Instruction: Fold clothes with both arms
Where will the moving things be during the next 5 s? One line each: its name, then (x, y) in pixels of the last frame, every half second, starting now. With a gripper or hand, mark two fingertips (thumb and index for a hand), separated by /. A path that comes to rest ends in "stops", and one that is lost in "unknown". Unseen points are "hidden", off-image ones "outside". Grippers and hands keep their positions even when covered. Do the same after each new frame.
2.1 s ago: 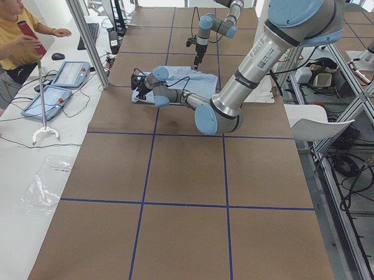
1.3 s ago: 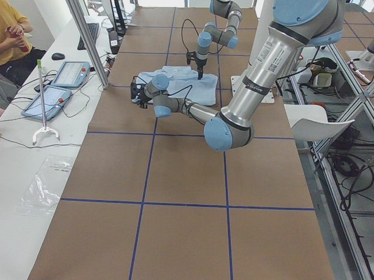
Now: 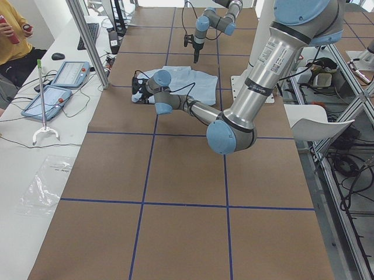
red bottle: (8, 30) hidden hidden hidden hidden hidden (9, 26) (24, 30) (38, 35) (48, 25) (53, 19)
hand on the left: (8, 24)/(13, 28) outside outside outside outside outside (8, 18)/(12, 22) (24, 24)/(28, 27) (40, 29)/(44, 33) (50, 22)/(54, 26) (56, 26)/(61, 30)
hand on the right: (23, 27)/(27, 32) (22, 27)/(27, 32) (21, 28)/(26, 33) (21, 27)/(25, 32) (21, 26)/(25, 31) (21, 24)/(26, 29) (23, 23)/(27, 28) (27, 20)/(32, 25) (31, 18)/(36, 23) (39, 11)/(44, 13) (49, 6)/(54, 5)
robot's left gripper: (140, 99)/(141, 93) (144, 97)/(144, 91) (153, 97)/(152, 85) (155, 97)/(153, 83) (155, 98)/(153, 83) (156, 98)/(153, 83) (156, 98)/(153, 83) (156, 99)/(153, 84) (156, 99)/(153, 84) (156, 98)/(153, 83) (164, 97)/(160, 83)
robot's right gripper: (195, 63)/(195, 54) (199, 70)/(206, 65) (205, 73)/(215, 72) (210, 76)/(220, 75) (211, 77)/(221, 76) (212, 78)/(220, 77) (212, 79)/(219, 78) (212, 79)/(218, 78) (213, 79)/(217, 79) (214, 80)/(214, 80) (212, 78)/(212, 78)

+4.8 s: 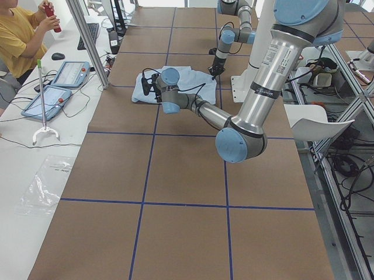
hand on the left: (55, 16)/(60, 20) (58, 38)/(63, 42) (60, 54)/(65, 56) stops
hand on the right: (44, 6)/(49, 6) (57, 5)/(61, 3) (66, 7)/(70, 3) (66, 15)/(72, 12) (68, 21)/(74, 18) (71, 24)/(76, 22) (74, 28)/(79, 26) stops
robot's left gripper: (156, 98)/(153, 83) (183, 96)/(177, 83) (208, 100)/(201, 90) (214, 104)/(207, 95) (217, 105)/(210, 96) (218, 105)/(212, 97) (217, 106)/(212, 98) (216, 104)/(213, 100) (213, 98)/(213, 98) (220, 85)/(220, 85) (220, 77)/(220, 77)
robot's right gripper: (212, 79)/(212, 79) (212, 77)/(212, 77) (212, 76)/(212, 76) (213, 76)/(213, 76) (213, 76)/(213, 76) (213, 76)/(213, 76) (213, 76)/(213, 76) (213, 76)/(213, 76) (213, 76)/(213, 76) (217, 71)/(217, 71) (213, 61)/(213, 61)

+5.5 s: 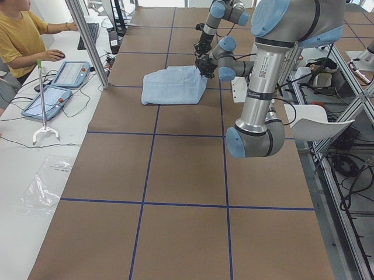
light blue shirt: (174, 86) (168, 87) (166, 86) (164, 86) stops
robot's left gripper: (197, 76)/(197, 76) (168, 82)/(168, 82) (148, 89)/(148, 89) (140, 91)/(140, 91) (140, 94)/(139, 90) (132, 101)/(131, 93) (115, 126)/(119, 117) (92, 165)/(103, 156) (101, 193)/(115, 176) (124, 193)/(137, 173) (135, 203)/(147, 183)
robot's right gripper: (196, 59)/(196, 59) (173, 66)/(173, 66) (156, 71)/(156, 71) (147, 71)/(147, 71) (144, 73)/(146, 73) (137, 62)/(145, 59) (143, 40)/(148, 35) (158, 13)/(159, 8) (169, 7)/(169, 2) (173, 7)/(174, 3) (182, 8)/(182, 3)

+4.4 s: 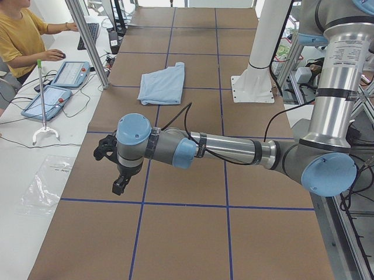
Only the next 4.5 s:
robot's left gripper: (121, 191)/(134, 171) (133, 203)/(145, 182) (144, 203)/(156, 182) (154, 197)/(166, 178) (154, 197)/(166, 179) (154, 199)/(166, 180) (152, 197)/(165, 178) (155, 190)/(166, 172) (161, 195)/(168, 176) (164, 199)/(170, 180)
robot's right gripper: (172, 8)/(173, 3) (181, 7)/(181, 3) (183, 10)/(183, 5) stops

